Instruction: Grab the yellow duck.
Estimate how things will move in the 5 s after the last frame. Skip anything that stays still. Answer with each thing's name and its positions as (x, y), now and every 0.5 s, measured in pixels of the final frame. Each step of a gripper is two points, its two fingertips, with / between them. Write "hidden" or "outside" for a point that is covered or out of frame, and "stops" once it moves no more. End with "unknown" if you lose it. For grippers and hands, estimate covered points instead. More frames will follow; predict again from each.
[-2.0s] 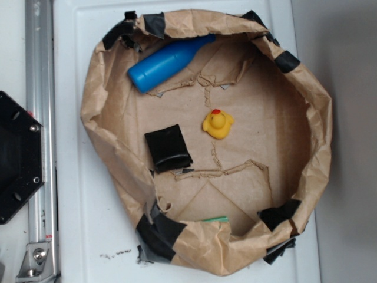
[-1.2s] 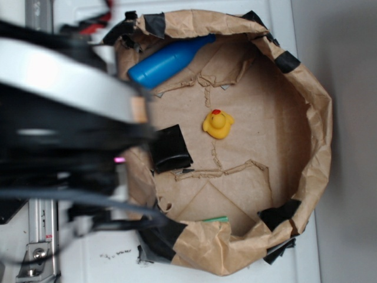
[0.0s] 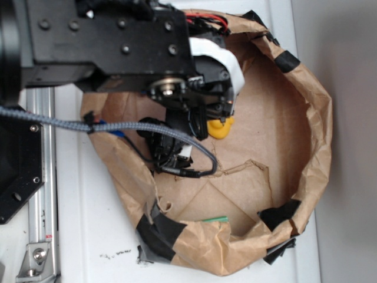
yellow rubber duck: (218, 124) (218, 124) (218, 124) (218, 124) (220, 124) (220, 124) (220, 124) (223, 125) (228, 126) (241, 127) (241, 127)
black robot gripper: (171, 94)/(219, 105) (178, 97)/(227, 106) (184, 75)/(230, 86) (189, 73)/(233, 85) (187, 80)/(232, 91) (191, 86)/(237, 95) (195, 92)/(240, 100) (198, 96)/(242, 104) (203, 101)/(247, 108) (207, 107)/(250, 114) (207, 107)/(250, 114)

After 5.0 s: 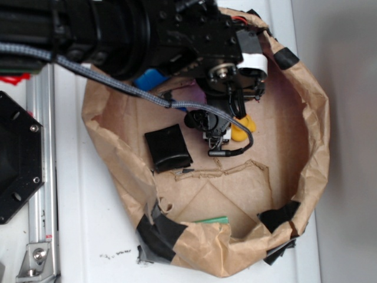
yellow rubber duck: (241, 127) (241, 126) (243, 124) (243, 123) (242, 121) (242, 119) (245, 117) (245, 115) (244, 114) (244, 114) hidden
black robot gripper: (207, 107)/(250, 114) (211, 104)/(256, 109) (226, 100)/(270, 103) (226, 101)/(270, 105) (222, 106)/(264, 113) (217, 112)/(257, 122) (219, 112)/(259, 124) (208, 109)/(249, 120) (204, 106)/(247, 115) (216, 107)/(259, 112) (228, 107)/(267, 114)

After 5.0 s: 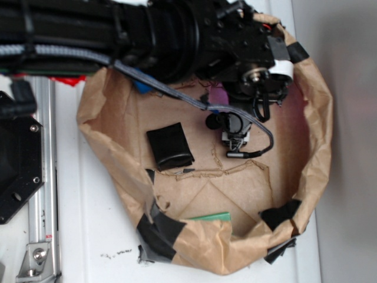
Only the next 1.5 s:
black robot gripper: (228, 107)/(267, 114) (236, 99)/(267, 109) (240, 98)/(262, 107) (226, 103)/(244, 112)

